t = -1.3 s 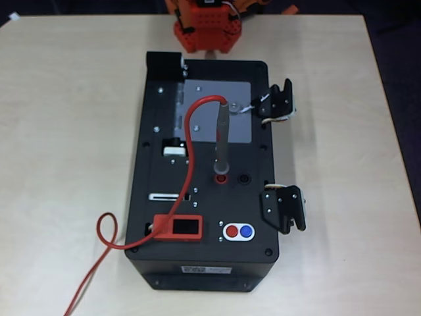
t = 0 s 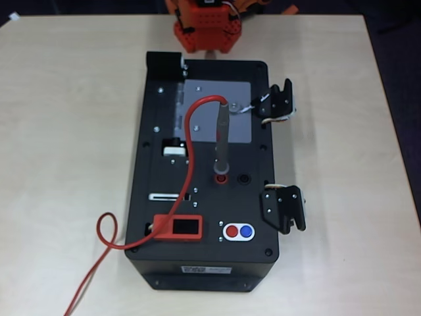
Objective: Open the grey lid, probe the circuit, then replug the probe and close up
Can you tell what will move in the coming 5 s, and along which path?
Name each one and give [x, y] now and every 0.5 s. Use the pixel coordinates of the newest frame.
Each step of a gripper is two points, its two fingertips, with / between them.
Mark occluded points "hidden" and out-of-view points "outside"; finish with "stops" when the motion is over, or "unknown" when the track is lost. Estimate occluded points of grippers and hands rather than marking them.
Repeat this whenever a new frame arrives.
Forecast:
orange robot gripper: outside outside outside outside outside [257, 70]/[268, 70] [253, 76]/[263, 73] [246, 96]/[263, 84] [249, 111]/[269, 95] [256, 111]/[274, 95] [256, 103]/[275, 87]

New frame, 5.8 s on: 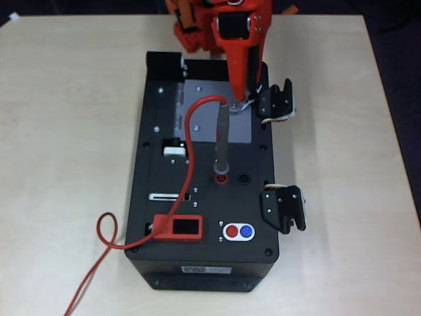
grey hinged lid: [216, 111] [216, 111] [216, 111] [216, 109] [210, 102] [184, 96] [159, 90] [148, 88] stops
orange robot gripper: [240, 101]/[256, 86] [251, 103]/[259, 90] [251, 102]/[258, 92] [243, 96]/[250, 90] [217, 82]/[227, 80] [166, 74]/[182, 76] [115, 67]/[137, 73] [81, 66]/[116, 76] [61, 48]/[100, 64] [75, 30]/[113, 49] [139, 66]/[176, 73]

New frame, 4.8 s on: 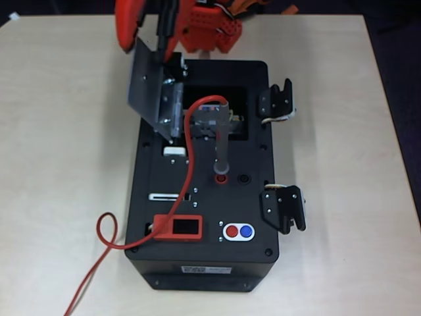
grey probe with red cable: [222, 140] [222, 140] [222, 139] [227, 140] [223, 143] [218, 144] [217, 141] [217, 141] [216, 142] [215, 143] [214, 136]
orange robot gripper: [126, 51]/[161, 63] [158, 87]/[197, 87] [192, 127]/[233, 124] [212, 146]/[250, 143] [205, 158]/[239, 156] [203, 175]/[227, 175] [203, 179]/[226, 179] [203, 177]/[226, 177] [207, 176]/[224, 177] [208, 174]/[223, 175] [207, 167]/[223, 167]

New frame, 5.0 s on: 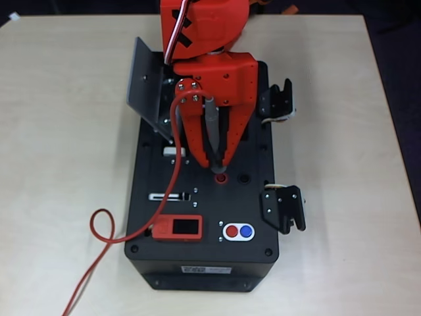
grey probe with red cable: [214, 136] [211, 136] [182, 113] [207, 80] [212, 53] [207, 50] [205, 49] [203, 49] [201, 49] [200, 51] [200, 53]
orange robot gripper: [207, 167]/[223, 167] [205, 164]/[222, 164] [173, 145]/[191, 145] [197, 114]/[215, 113] [203, 84]/[220, 84] [199, 81]/[215, 80] [196, 78]/[212, 78] [195, 78]/[210, 77] [192, 77]/[208, 77] [191, 79]/[207, 79] [191, 81]/[207, 81]

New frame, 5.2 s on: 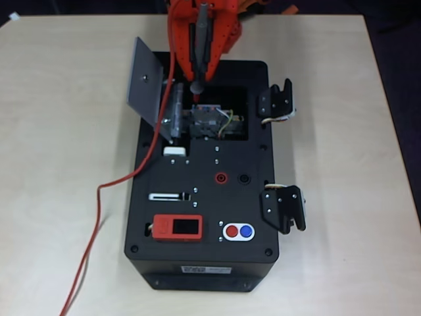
grey probe with red cable: [200, 53] [203, 62] [204, 68] [203, 62] [202, 56] [216, 71] [232, 90] [247, 108] [252, 117] [253, 124] [249, 126]
orange robot gripper: [191, 81]/[207, 81] [194, 90]/[209, 90] [194, 96]/[209, 96] [193, 91]/[208, 91] [192, 85]/[207, 86] [206, 103]/[223, 103] [224, 127]/[243, 126] [240, 148]/[260, 146] [245, 156]/[264, 154] [245, 160]/[265, 157] [242, 161]/[261, 159]

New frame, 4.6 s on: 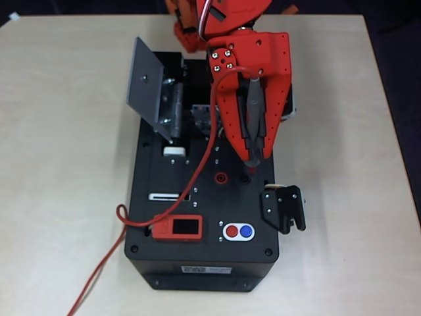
grey probe with red cable: [253, 125] [249, 126] [246, 127] [246, 129] [249, 139] [251, 145] [249, 142] stops
orange robot gripper: [245, 161]/[265, 158] [241, 161]/[260, 159] [238, 161]/[256, 160] [238, 163]/[257, 161] [241, 173]/[258, 171] [236, 184]/[261, 180] [225, 182]/[266, 176] [228, 166]/[272, 159] [235, 145]/[259, 140] [203, 113]/[221, 112] [139, 80]/[156, 84]

